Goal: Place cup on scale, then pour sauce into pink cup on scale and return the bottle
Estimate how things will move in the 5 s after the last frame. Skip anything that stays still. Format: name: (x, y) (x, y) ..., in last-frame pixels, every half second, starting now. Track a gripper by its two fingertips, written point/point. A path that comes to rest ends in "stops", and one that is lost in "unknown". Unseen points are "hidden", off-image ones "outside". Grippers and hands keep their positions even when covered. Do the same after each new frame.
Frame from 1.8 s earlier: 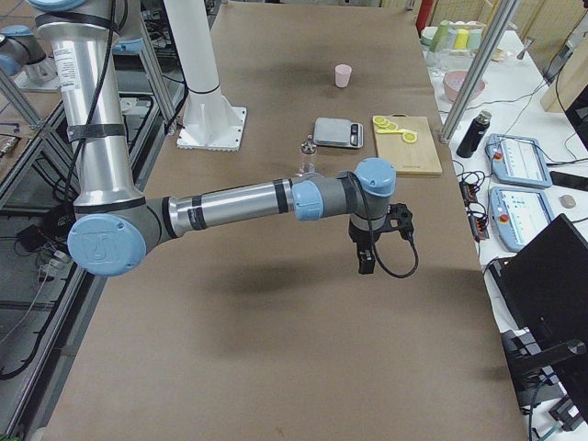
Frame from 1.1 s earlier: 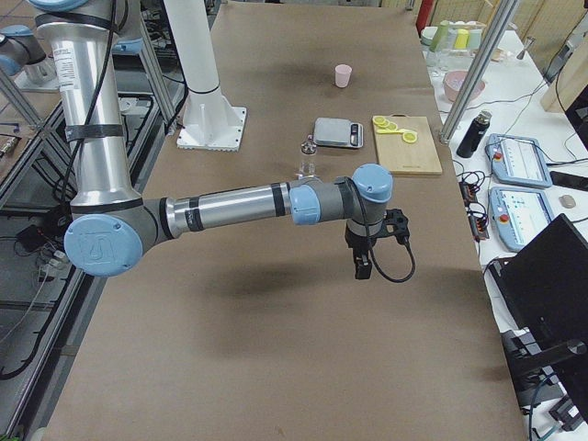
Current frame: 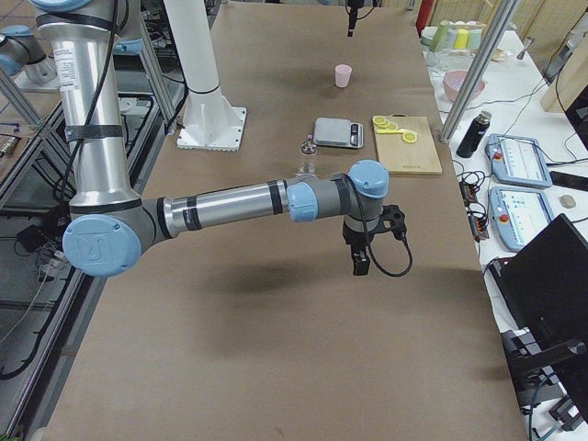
pink plastic cup: (343, 75) (343, 75) (343, 75) (343, 75) (343, 75) (343, 75) (343, 75) (346, 75) (352, 76) (346, 88) (340, 102)
robot's left gripper: (349, 31)/(348, 39) (344, 49)/(343, 57) (344, 57)/(343, 65) (345, 61)/(344, 68) (345, 65)/(344, 71) (344, 68)/(343, 72) (342, 71)/(341, 73) (344, 71)/(344, 72) (350, 71)/(350, 72) (342, 86)/(342, 86) (335, 99)/(336, 99)

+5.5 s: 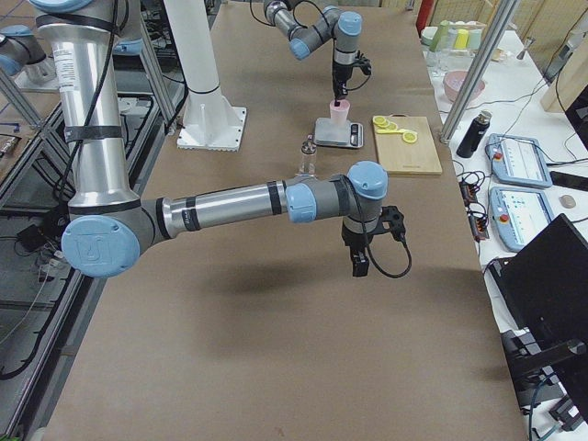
robot's left gripper: (336, 107)/(336, 107) (334, 116)/(334, 116) (334, 116)/(334, 116) (335, 109)/(337, 116) (333, 92)/(335, 102) (341, 65)/(341, 72) (352, 38)/(350, 45) (356, 26)/(353, 33) (356, 21)/(352, 28) stops
robot's right gripper: (349, 246)/(356, 274) (349, 246)/(356, 274) (349, 247)/(356, 275) (349, 246)/(357, 274) (352, 242)/(360, 270) (356, 227)/(366, 254) (349, 210)/(363, 236) (338, 193)/(356, 216) (328, 187)/(349, 206) (322, 180)/(343, 197) (319, 172)/(340, 187)

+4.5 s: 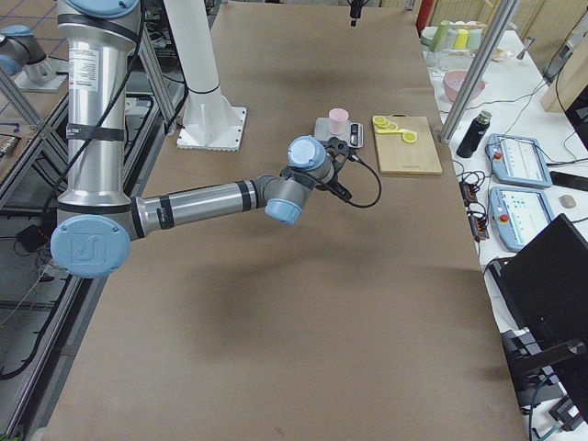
robot's right gripper: (323, 181)/(344, 197) (319, 172)/(340, 187) (314, 162)/(335, 176) (302, 158)/(323, 171) (293, 160)/(314, 171) (288, 162)/(308, 173) (290, 160)/(309, 170) (292, 159)/(311, 169) (293, 159)/(312, 169) (298, 162)/(316, 172) (301, 160)/(318, 171)

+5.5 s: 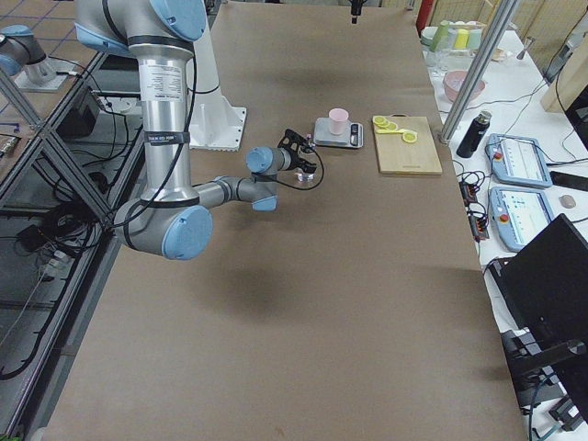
robot's right gripper: (297, 155)/(315, 166) (297, 154)/(314, 166) (300, 155)/(317, 166) (300, 157)/(317, 168) (299, 157)/(316, 168) (299, 157)/(316, 169) (300, 159)/(316, 170) (300, 158)/(315, 169) (302, 157)/(315, 167) (305, 156)/(316, 164) (312, 153)/(323, 161)

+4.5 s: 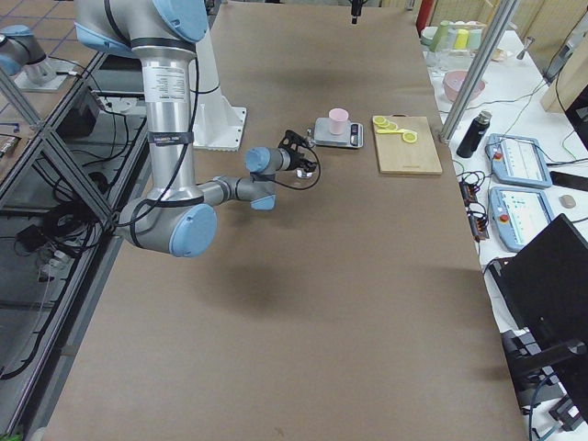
clear glass sauce bottle: (306, 158) (314, 153) (322, 148) (330, 142) (337, 137) (341, 133) (345, 130) (348, 129) (348, 136) stops
robot's left gripper: (357, 18)/(353, 26) (358, 17)/(353, 24) (358, 13)/(353, 20) (357, 6)/(349, 14) (355, 2)/(347, 9) stops
robot's right gripper: (304, 156)/(316, 165) (311, 153)/(323, 161) (321, 147)/(333, 154) (328, 148)/(340, 153) (335, 141)/(348, 143) (341, 137)/(354, 136) (346, 137)/(360, 132) (347, 139)/(360, 133) (345, 143)/(358, 137) (346, 149)/(358, 141) (348, 149)/(360, 141)

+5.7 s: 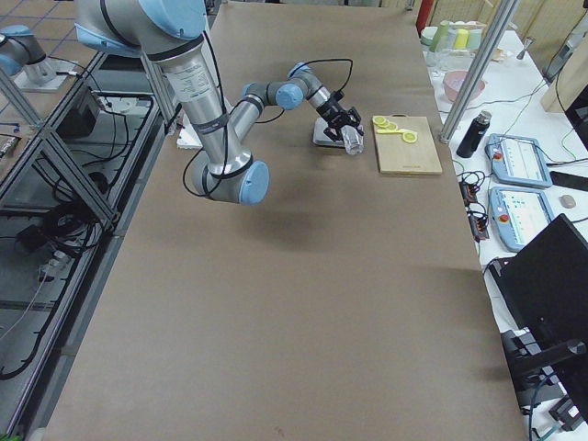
clear glass sauce bottle: (350, 136) (351, 135) (352, 134) (352, 133) (352, 132) (353, 130) (351, 131) (350, 131) (346, 128) (341, 127) (337, 128)
robot's right gripper: (350, 146)/(362, 137) (352, 145)/(365, 135) (352, 146)/(365, 135) (352, 144)/(365, 133) (353, 143)/(365, 132) (354, 141)/(366, 130) (352, 140)/(364, 129) (349, 138)/(361, 130) (345, 140)/(356, 136) (339, 131)/(350, 133) (337, 133)/(346, 141)

